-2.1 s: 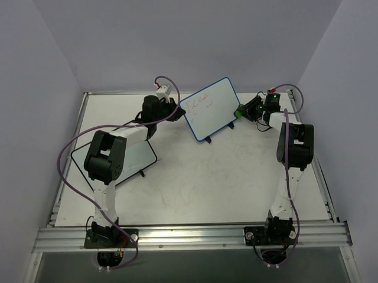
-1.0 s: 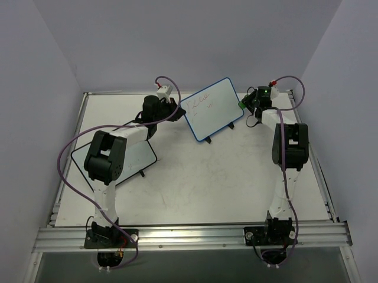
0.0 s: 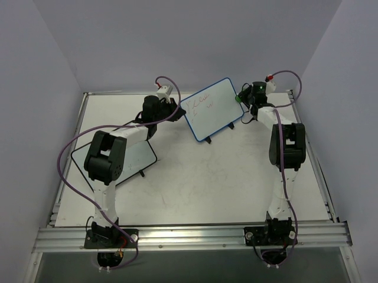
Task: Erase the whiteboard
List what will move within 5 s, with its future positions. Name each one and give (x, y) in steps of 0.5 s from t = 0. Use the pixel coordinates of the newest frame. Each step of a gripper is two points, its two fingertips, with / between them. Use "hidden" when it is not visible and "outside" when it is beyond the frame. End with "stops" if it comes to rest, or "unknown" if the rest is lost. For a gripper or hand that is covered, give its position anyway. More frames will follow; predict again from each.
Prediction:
green eraser: (239, 98) (243, 104) (243, 99) (241, 100) (244, 107) (243, 102) (242, 100) (241, 101) (242, 102) (234, 99) (215, 95)
right gripper: (239, 96)/(242, 101) (243, 101)/(246, 107) (242, 96)/(245, 102) (240, 98)/(244, 103) (243, 105)/(246, 110) (242, 100)/(245, 105) (240, 98)/(244, 103) (239, 98)/(243, 103) (240, 100)/(244, 105) (232, 98)/(236, 102) (212, 96)/(218, 99)

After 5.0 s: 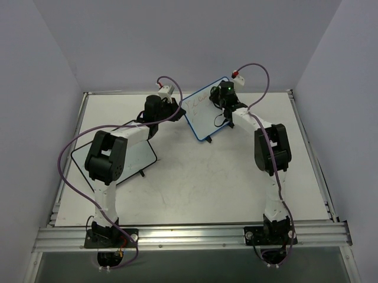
green eraser: (214, 95) (200, 101) (213, 100) (205, 97) (199, 101) (193, 105) (198, 110) (198, 118) (196, 120) (193, 117) (194, 117)
right gripper: (211, 96)/(216, 98) (197, 102)/(203, 104) (212, 99)/(216, 103) (204, 96)/(208, 101) (198, 100)/(202, 105) (192, 104)/(196, 109) (196, 108)/(201, 112) (195, 118)/(201, 120) (193, 121)/(199, 122) (190, 117)/(197, 118) (190, 117)/(197, 117)

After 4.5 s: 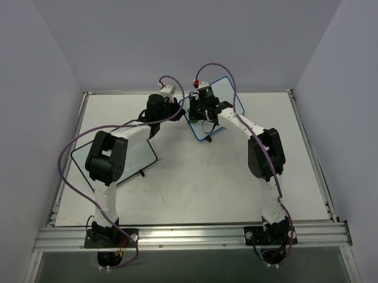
green eraser: (193, 117) (194, 117) (193, 114) (191, 111) (193, 107) (206, 104) (209, 105) (203, 112) (212, 121) (221, 125) (240, 128)
left gripper: (185, 111)/(184, 113) (185, 111)/(183, 114) (185, 111)/(183, 114) (184, 111)/(182, 114) (184, 112)/(182, 115) (187, 116)/(185, 119) (189, 119)/(187, 122) (191, 122)/(189, 125) (191, 122)/(189, 125) (189, 117)/(187, 120) (185, 114)/(183, 117)
right gripper: (190, 117)/(197, 118) (190, 117)/(197, 117) (189, 115)/(196, 114) (188, 111)/(195, 110) (189, 108)/(196, 107) (203, 104)/(210, 104) (206, 106)/(213, 106) (200, 112)/(207, 112) (209, 120)/(215, 121) (219, 124)/(225, 126) (237, 126)/(243, 129)

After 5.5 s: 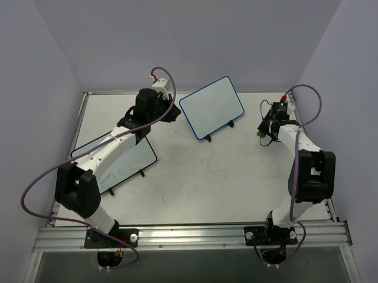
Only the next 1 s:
green eraser: (262, 132) (267, 140) (268, 143)
right gripper: (259, 129)/(265, 133) (261, 133)/(271, 142) (258, 134)/(272, 145)

